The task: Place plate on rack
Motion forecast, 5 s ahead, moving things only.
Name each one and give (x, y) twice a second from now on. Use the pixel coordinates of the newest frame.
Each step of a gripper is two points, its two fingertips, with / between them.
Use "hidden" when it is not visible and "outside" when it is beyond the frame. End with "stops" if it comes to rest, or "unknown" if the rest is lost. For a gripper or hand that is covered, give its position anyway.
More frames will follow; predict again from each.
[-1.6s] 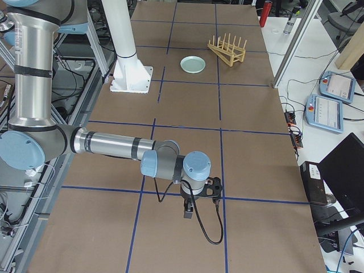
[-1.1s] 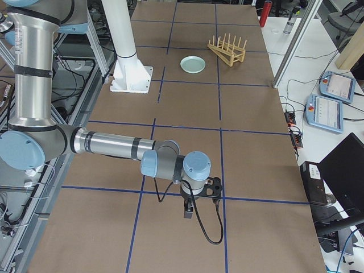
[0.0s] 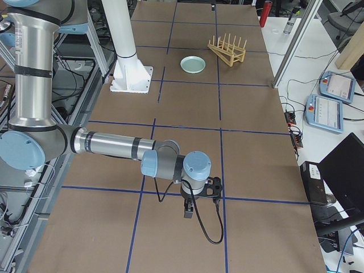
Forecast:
pale green plate: (193, 64) (193, 64) (193, 64) (193, 64) (193, 64) (193, 64) (199, 61) (206, 55) (222, 38) (235, 24) (241, 23)
robot's left gripper: (213, 10)/(212, 14) (209, 32)/(210, 37) (202, 54)/(205, 61) (195, 67)/(198, 75) (193, 72)/(194, 76) (193, 73)/(193, 75) (196, 73)/(196, 73) (210, 56)/(210, 56) (228, 30)/(228, 29) (238, 15)/(239, 14) (243, 14)/(243, 14)

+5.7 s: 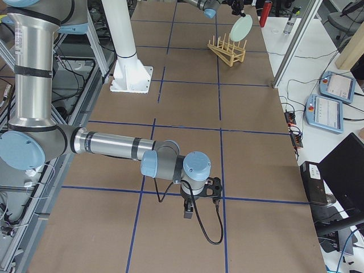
pale green plate: (241, 28) (239, 34) (238, 37) (238, 39) stops
robot's left gripper: (243, 21)/(243, 20) (241, 27)/(241, 27) (240, 31)/(240, 31) (239, 33)/(240, 31) (232, 34)/(237, 29) (224, 25)/(227, 25) (220, 6)/(218, 11) outside outside stops

